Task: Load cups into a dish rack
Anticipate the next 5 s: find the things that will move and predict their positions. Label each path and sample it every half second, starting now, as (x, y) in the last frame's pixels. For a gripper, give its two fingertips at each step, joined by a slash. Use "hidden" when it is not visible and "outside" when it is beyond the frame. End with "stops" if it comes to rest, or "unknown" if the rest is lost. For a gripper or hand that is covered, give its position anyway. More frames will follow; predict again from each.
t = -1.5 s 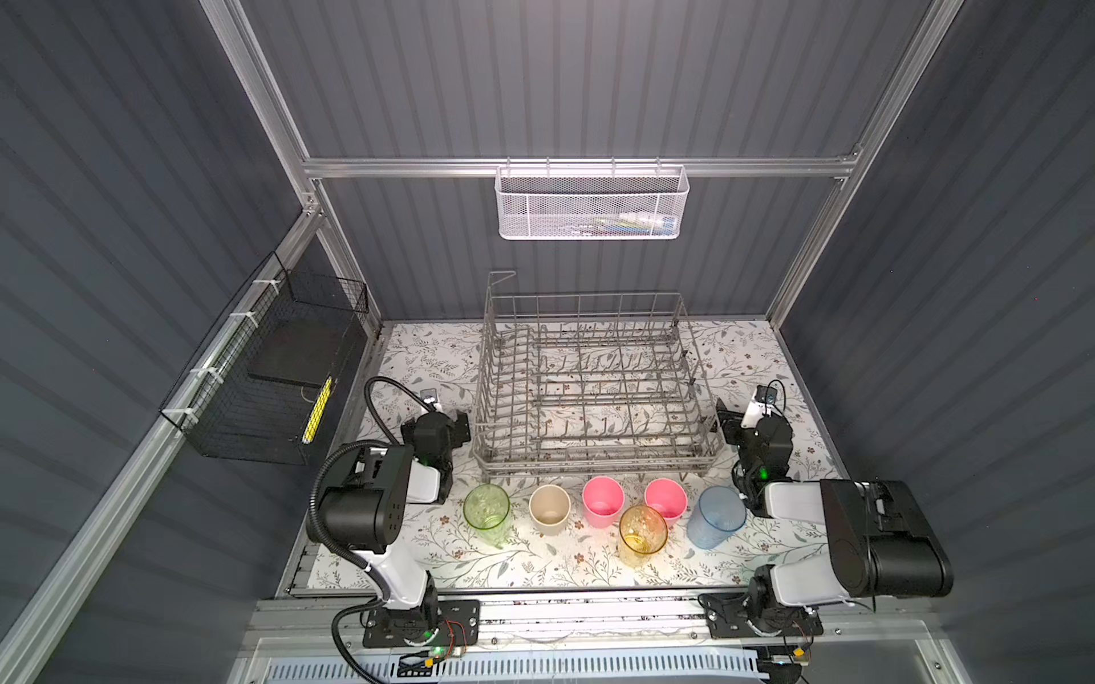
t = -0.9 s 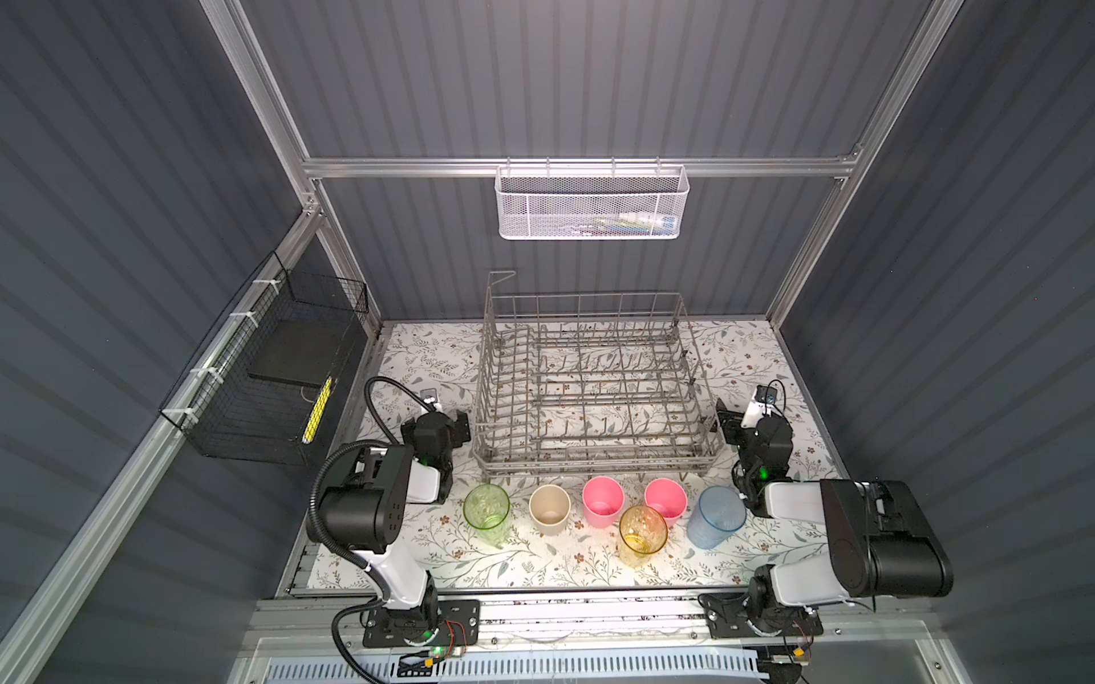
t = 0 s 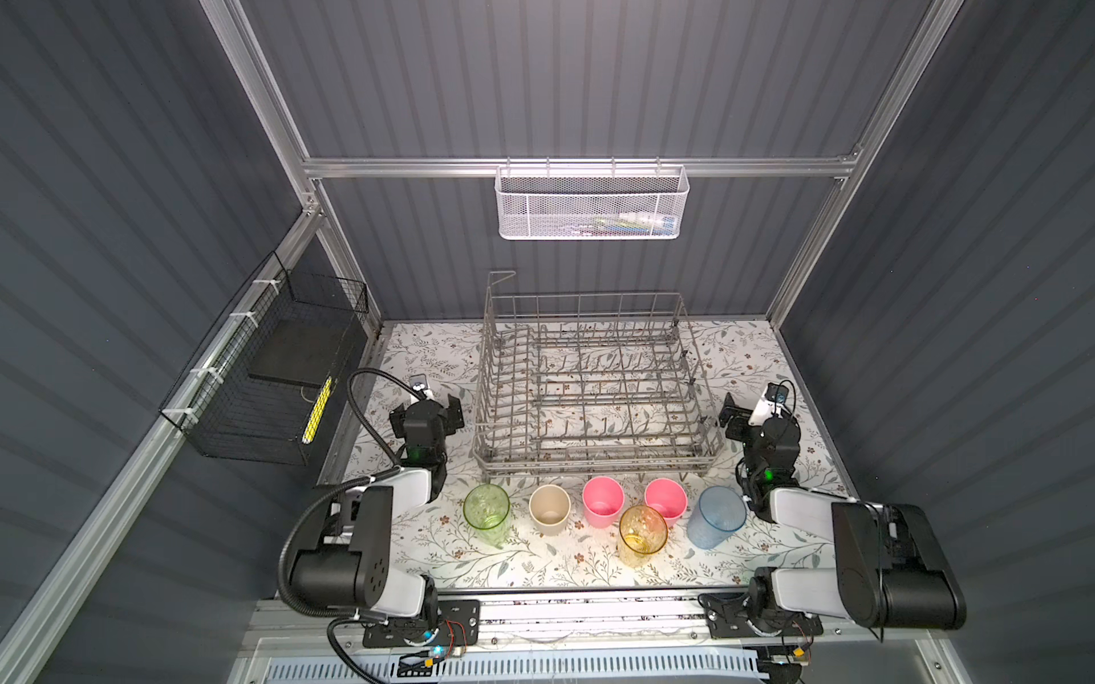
robot's left gripper: (407, 407)/(449, 399) (395, 378)/(439, 366) (383, 373)/(428, 353) (383, 444)/(428, 423) (374, 491)/(418, 471) (367, 516)/(408, 494) (370, 511)/(405, 490) (372, 515)/(405, 496) (378, 516)/(407, 500) stops
robot's right gripper: (728, 396)/(771, 404) (758, 383)/(804, 398) (758, 367)/(805, 382) (731, 370)/(773, 382) (723, 385)/(764, 395) stops

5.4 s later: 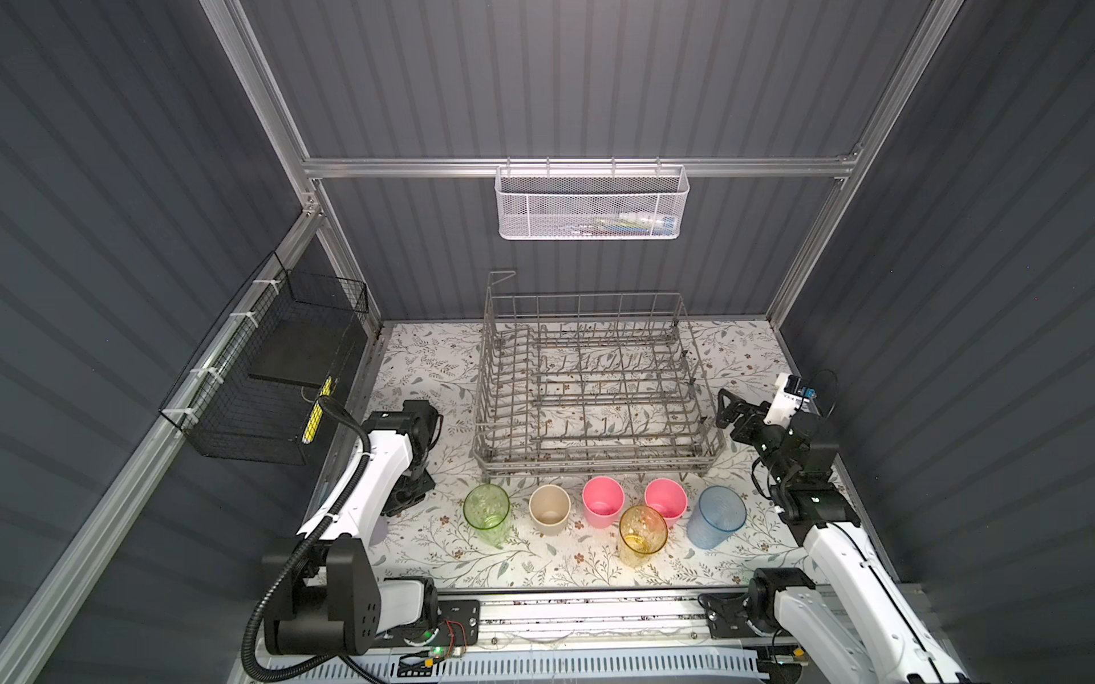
lilac cup: (370, 522) (370, 522) (370, 522) (370, 522) (370, 522) (370, 522) (370, 522) (370, 522) (370, 521) (371, 516) (378, 501)
robot's left gripper: (389, 514)/(399, 509) (391, 511)/(392, 511) (353, 515)/(386, 497) (358, 508)/(388, 492) (363, 508)/(393, 494) (367, 512)/(394, 498) (367, 513)/(392, 501) (373, 511)/(391, 502) (380, 510)/(387, 507) (383, 509)/(385, 508) (397, 489)/(398, 489)

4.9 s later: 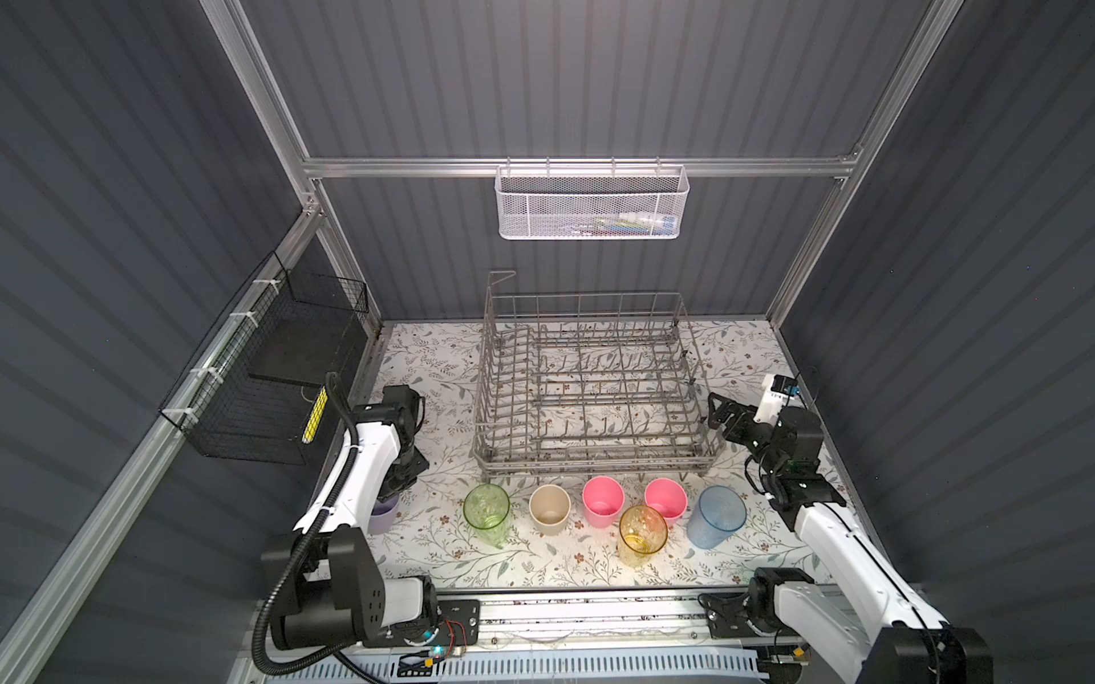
lilac cup: (376, 508) (388, 458) hidden (535, 303) (605, 314) (619, 325) (632, 336) (645, 346) (648, 347) stops
robot's left gripper: (394, 492)/(396, 491) (409, 447)/(410, 446) (424, 375)/(426, 374) (538, 297)/(539, 297) (599, 313)/(600, 313) (611, 326)/(612, 327) (628, 341)/(628, 341) (635, 346)/(635, 346) (639, 350)/(640, 350) stops
robot's right gripper: (712, 396)/(747, 406) (708, 397)/(742, 406) (691, 388)/(725, 393) (681, 364)/(708, 361) (659, 348)/(667, 349) (654, 344)/(656, 347) stops

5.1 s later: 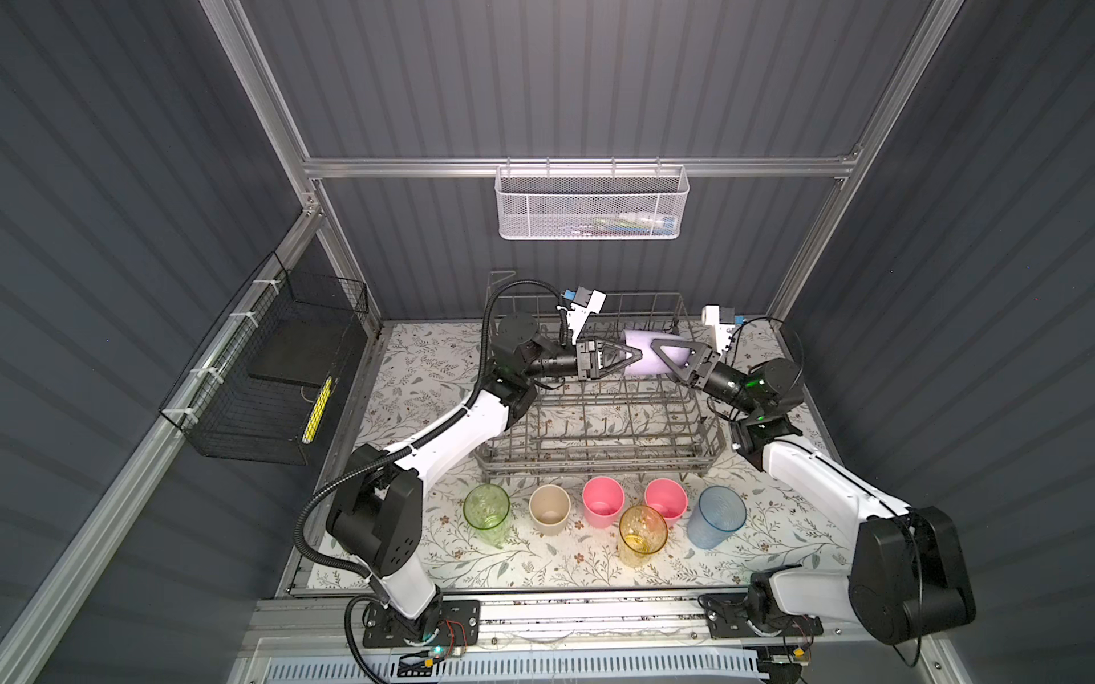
lilac cup: (654, 352) (657, 356) (665, 360) (669, 360) (671, 358) (672, 365) (669, 374) (667, 385) (665, 392) stops
robot's left gripper: (642, 354)/(642, 354) (642, 356)/(642, 356) (643, 359)/(644, 360) (630, 351)/(633, 353) (594, 359)/(600, 363) (579, 375)/(584, 378) stops
robot's right gripper: (651, 346)/(646, 348) (649, 353)/(645, 354) (655, 358)/(651, 358) (676, 354)/(673, 355) (673, 321)/(698, 321) (658, 357)/(688, 350) (654, 368)/(683, 360) (651, 381)/(678, 374) (648, 387)/(676, 381) (643, 391)/(680, 384) (660, 357)/(702, 351)

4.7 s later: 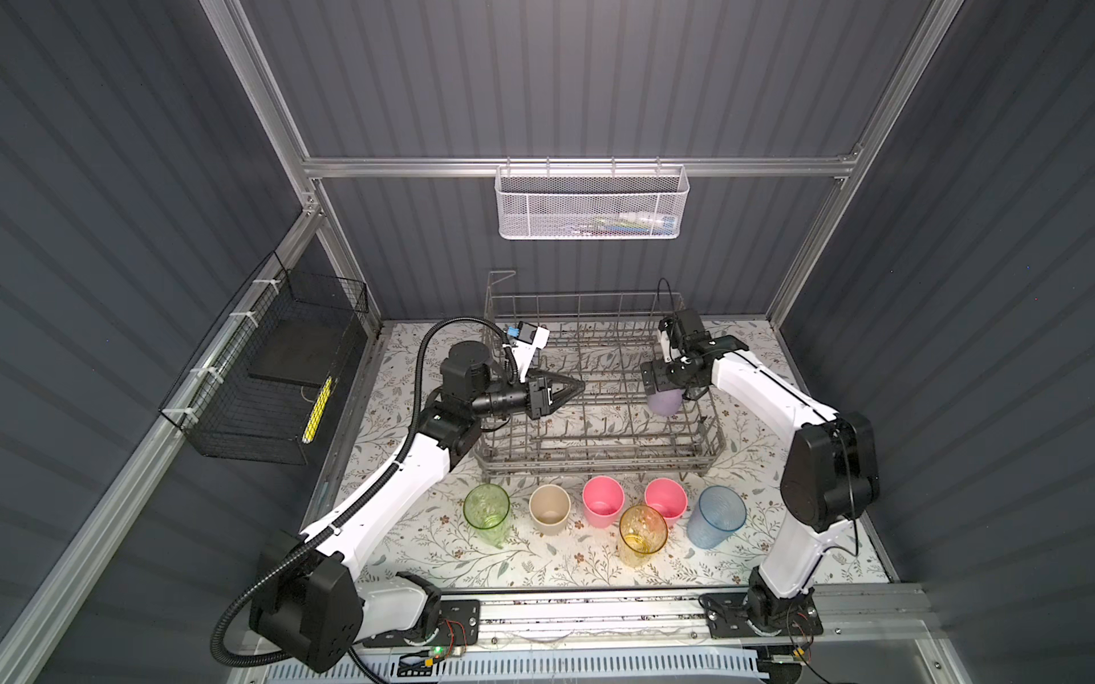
translucent blue tumbler: (715, 516) (715, 516) (715, 516) (715, 516) (715, 516) (716, 515) (721, 512) (742, 481) (726, 415) (664, 374) (621, 350)
robot's left gripper: (580, 383)/(584, 386) (577, 376)/(584, 379) (571, 365)/(585, 367) (569, 358)/(583, 358) (566, 355)/(580, 355) (566, 356)/(579, 355) (565, 358)/(578, 357) (565, 358)/(578, 357) (570, 357)/(582, 356) (580, 353)/(590, 356) (589, 353)/(592, 355)
robot's right gripper: (646, 383)/(685, 376) (671, 352)/(716, 347) (695, 407)/(741, 405) (686, 472)/(719, 470) (686, 495)/(713, 494) (686, 502)/(704, 501) (703, 506)/(705, 506) (733, 471)/(735, 472) (725, 412)/(727, 411) (654, 350)/(654, 350) (641, 340)/(642, 341)

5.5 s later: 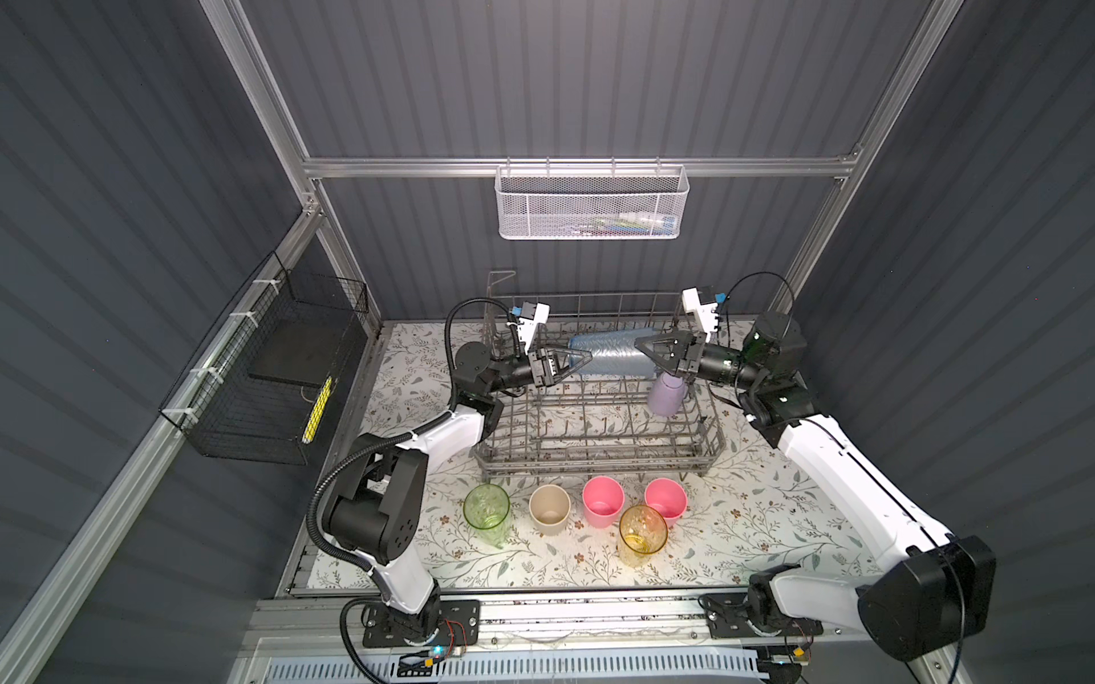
translucent blue tumbler: (614, 354) (606, 354) (602, 356) (604, 357) (605, 358) (598, 353) (567, 342) (555, 369) (549, 385) stops
robot's left gripper: (590, 353)/(592, 356) (590, 354)/(591, 356) (592, 355)/(593, 358) (593, 356)/(594, 358) (593, 356)/(595, 358) (582, 350)/(594, 351) (533, 339)/(561, 341) (521, 370)/(550, 377) (531, 372)/(559, 379) (539, 370)/(566, 377) (539, 367)/(565, 376)
robot's right gripper: (635, 345)/(635, 345) (629, 344)/(629, 344) (625, 346)/(625, 347) (628, 343)/(627, 345) (642, 340)/(641, 344) (676, 348)/(678, 352) (697, 368)/(706, 372) (698, 376)/(708, 381) stops

